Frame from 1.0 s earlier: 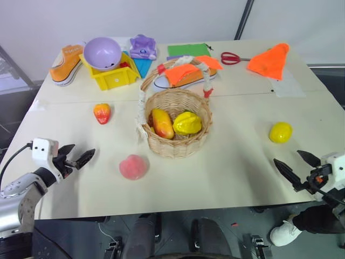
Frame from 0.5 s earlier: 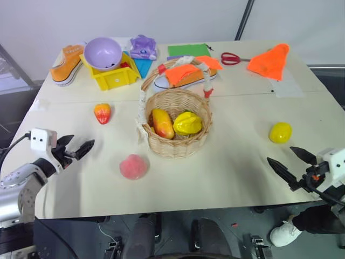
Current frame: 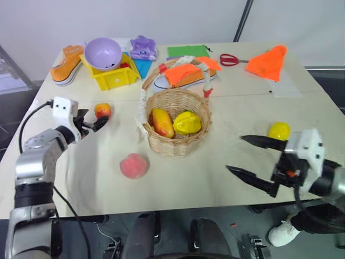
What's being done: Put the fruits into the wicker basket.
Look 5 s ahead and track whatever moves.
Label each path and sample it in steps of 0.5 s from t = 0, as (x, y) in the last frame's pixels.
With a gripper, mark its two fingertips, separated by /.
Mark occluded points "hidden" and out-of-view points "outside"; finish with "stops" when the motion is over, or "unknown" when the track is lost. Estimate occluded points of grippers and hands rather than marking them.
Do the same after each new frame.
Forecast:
red-yellow apple: (102, 113) (105, 111) (109, 110) (123, 112) (159, 124) (181, 131) (181, 131) (180, 130) (180, 129) (178, 131) (176, 132)
pink peach: (134, 167) (134, 167) (134, 167) (134, 167) (134, 167) (134, 166) (135, 165) (143, 150) (172, 106) (166, 112) (162, 113)
yellow lemon: (281, 132) (281, 132) (281, 132) (281, 132) (281, 132) (281, 132) (281, 132) (281, 132) (281, 132) (279, 132) (269, 129)
orange-yellow mango: (163, 123) (163, 123) (163, 123) (163, 123) (162, 122) (162, 121) (162, 121) (163, 121) (165, 119) (170, 117) (169, 117)
left gripper: (89, 110)/(108, 117) (98, 105)/(117, 109) (104, 107)/(119, 113) (117, 109)/(130, 119) (141, 113)/(153, 132) (143, 127)/(152, 150) (133, 149)/(141, 172) (137, 140)/(147, 157) (164, 98)/(181, 114) (167, 107)/(183, 128) (162, 113)/(176, 134)
right gripper: (225, 166)/(240, 137) (194, 163)/(206, 128) (192, 151)/(206, 119) (202, 144)/(217, 116) (205, 144)/(220, 117) (205, 144)/(220, 118) (200, 145)/(215, 119) (200, 145)/(214, 118) (205, 142)/(220, 117) (217, 139)/(234, 116) (227, 134)/(244, 116)

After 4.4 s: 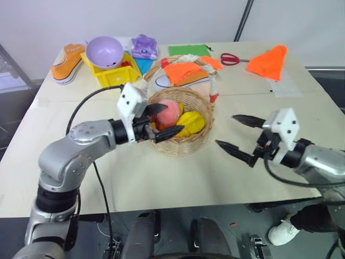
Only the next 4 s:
red-yellow apple: (178, 131) (176, 132) (175, 132) (174, 133) (174, 133) (174, 133) (213, 108) (253, 99) (266, 101)
pink peach: (167, 112) (163, 113) (159, 113) (157, 114) (157, 114) (157, 114) (203, 90) (248, 82) (261, 85)
yellow lemon: (281, 132) (271, 129) (261, 127) (208, 116) (183, 111) (178, 105) (227, 92) (275, 91) (290, 94)
wicker basket: (179, 115) (177, 115) (175, 115) (174, 115) (174, 115) (174, 115) (220, 94) (264, 88) (278, 91)
orange-yellow mango: (170, 117) (169, 117) (168, 118) (167, 118) (167, 118) (167, 118) (212, 97) (256, 90) (271, 93)
yellow starfruit: (190, 123) (189, 123) (187, 123) (187, 122) (187, 122) (187, 122) (227, 106) (270, 103) (284, 106)
left gripper: (168, 106)/(184, 127) (163, 112)/(178, 133) (158, 117)/(171, 139) (140, 117)/(152, 139) (133, 116)/(147, 137) (146, 116)/(159, 138) (153, 115)/(166, 137) (157, 114)/(171, 135) (157, 114)/(170, 135)
right gripper: (215, 140)/(232, 116) (225, 135)/(242, 116) (235, 130)/(253, 115) (193, 121)/(211, 103) (163, 120)/(181, 96) (193, 101)/(210, 88) (254, 86)/(263, 79) (300, 90)/(304, 87) (309, 102)/(315, 101)

